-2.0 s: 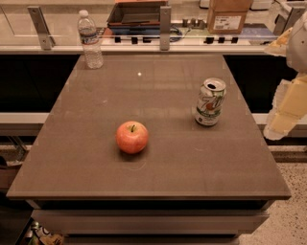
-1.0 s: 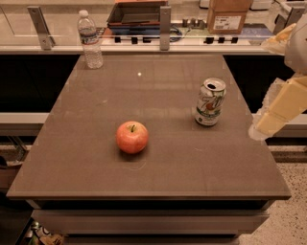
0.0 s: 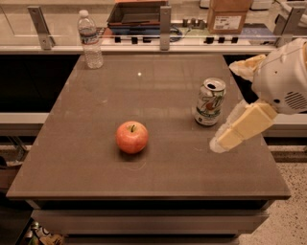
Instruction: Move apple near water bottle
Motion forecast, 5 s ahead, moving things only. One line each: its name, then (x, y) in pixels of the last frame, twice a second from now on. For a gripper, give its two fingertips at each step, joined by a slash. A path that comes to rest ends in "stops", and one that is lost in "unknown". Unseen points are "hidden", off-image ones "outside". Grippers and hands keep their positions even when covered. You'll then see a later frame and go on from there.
white gripper with yellow fingers: (214, 147)/(230, 67) (197, 152)/(215, 75) (181, 154)/(200, 79) (166, 161)/(188, 88) (147, 165)/(177, 94) (139, 160)/(170, 94) (134, 156)/(166, 96) (126, 160)/(159, 100) (118, 164)/(152, 105) (119, 152)/(144, 111) (120, 144)/(137, 116)

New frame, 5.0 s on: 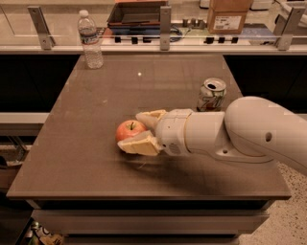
red apple: (132, 136) (132, 133) (132, 131) (133, 123) (136, 104) (130, 83) (118, 60) (115, 58) (113, 49) (111, 44) (109, 39)
white gripper with yellow fingers: (120, 144)/(137, 116) (120, 142)/(137, 114) (120, 139)/(136, 111) (121, 131)/(137, 103) (123, 111)/(140, 85) (117, 89)/(132, 63) (106, 66)/(118, 39) (103, 63)/(116, 37) (102, 56)/(114, 30) (100, 50)/(112, 25) (97, 45)/(109, 20)

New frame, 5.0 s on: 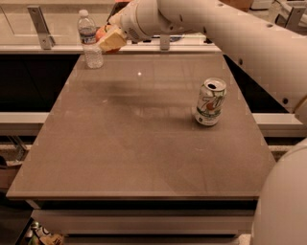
red apple: (109, 39) (109, 42) (110, 46) (112, 49) (111, 53) (111, 58) (111, 62) (113, 64) (112, 65) (112, 65) (112, 62)
white gripper with yellow fingers: (97, 45)/(109, 20) (98, 48)/(110, 25) (99, 51)/(110, 29) (101, 54)/(113, 33) (101, 58)/(112, 37) (100, 62)/(112, 42) (101, 66)/(113, 46) (102, 68)/(115, 48) (101, 69)/(115, 49) (101, 68)/(115, 49) (102, 66)/(116, 47)

